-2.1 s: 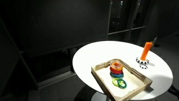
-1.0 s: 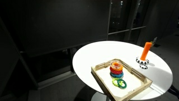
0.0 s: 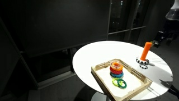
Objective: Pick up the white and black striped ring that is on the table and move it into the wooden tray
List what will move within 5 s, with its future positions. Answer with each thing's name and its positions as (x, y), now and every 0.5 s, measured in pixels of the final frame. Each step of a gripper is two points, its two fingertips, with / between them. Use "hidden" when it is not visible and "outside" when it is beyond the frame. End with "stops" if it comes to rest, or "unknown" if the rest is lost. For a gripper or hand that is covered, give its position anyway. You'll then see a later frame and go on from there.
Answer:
gripper: (167, 47)/(157, 48) (166, 47)/(156, 48) (163, 50)/(152, 51) (159, 57)/(148, 57) (157, 62)/(146, 62) (153, 65)/(142, 65) (151, 65)/(140, 65) (149, 65)/(139, 65) (148, 65)/(138, 64) (148, 65)/(137, 64) (147, 65)/(136, 64)

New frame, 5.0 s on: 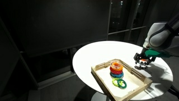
white and black striped ring: (143, 66) (143, 66) (143, 66) (143, 66) (143, 66) (143, 66) (142, 65) (139, 64) (138, 63) (138, 64) (134, 66)
gripper: (147, 65)/(136, 64) (147, 66)/(136, 64) (148, 68)/(137, 67) (148, 69)/(137, 68) (148, 68)/(137, 67) (148, 68)/(138, 67) (145, 67)/(138, 66) (143, 65)/(135, 65) (141, 64)/(134, 64) (142, 65)/(134, 64) (137, 66)/(131, 67)

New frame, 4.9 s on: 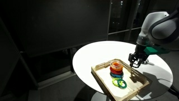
white and black striped ring: (135, 66) (129, 70) (126, 75) (125, 79) (125, 82) (124, 84) stops
gripper: (138, 66)/(131, 67) (132, 69)/(126, 71) (128, 73)/(123, 76) (128, 79)/(123, 82) (127, 80)/(121, 84) (127, 77)/(121, 82) (132, 70)/(126, 75) (141, 59)/(135, 64) (149, 50)/(142, 55) (159, 45)/(150, 49) (166, 37)/(158, 39)

